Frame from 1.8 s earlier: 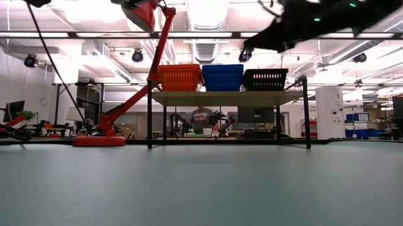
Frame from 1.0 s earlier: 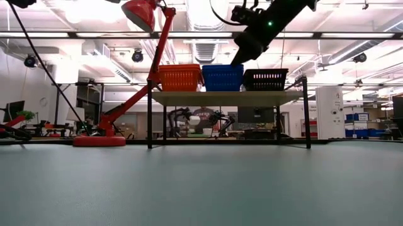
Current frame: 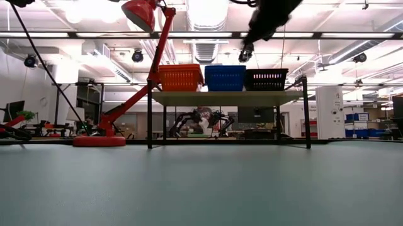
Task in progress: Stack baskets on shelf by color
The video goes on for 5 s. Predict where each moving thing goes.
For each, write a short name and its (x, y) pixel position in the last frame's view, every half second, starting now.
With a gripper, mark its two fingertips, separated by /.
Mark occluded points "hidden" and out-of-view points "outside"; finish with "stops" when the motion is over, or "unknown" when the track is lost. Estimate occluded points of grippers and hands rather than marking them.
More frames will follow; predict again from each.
black plastic basket: hidden hidden hidden hidden hidden (340, 80) (291, 37) (261, 20) (265, 43) (264, 55) (263, 57)
robot's right gripper: (243, 41)/(243, 41) outside outside outside outside outside outside (274, 19)/(274, 19) (270, 46)/(270, 46) (268, 54)/(268, 54) (266, 56)/(266, 56)

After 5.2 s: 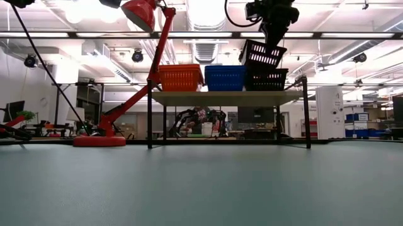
black plastic basket: (263, 57) (263, 58) (264, 63) (267, 77) stops
robot's left gripper: outside outside outside outside outside (98, 9)/(98, 9) (86, 19)/(85, 19) (86, 27)/(86, 27) (88, 37)/(88, 36) (90, 44)/(90, 44) (91, 50)/(90, 50)
robot's right gripper: (265, 56)/(265, 56) (266, 56)/(265, 56) (266, 50)/(265, 50) (268, 54)/(268, 54) (248, 38)/(248, 38) (249, 44)/(249, 44) (282, 52)/(282, 52) (307, 51)/(307, 51) (319, 44)/(319, 44) (320, 37)/(320, 37) (319, 41)/(319, 41)

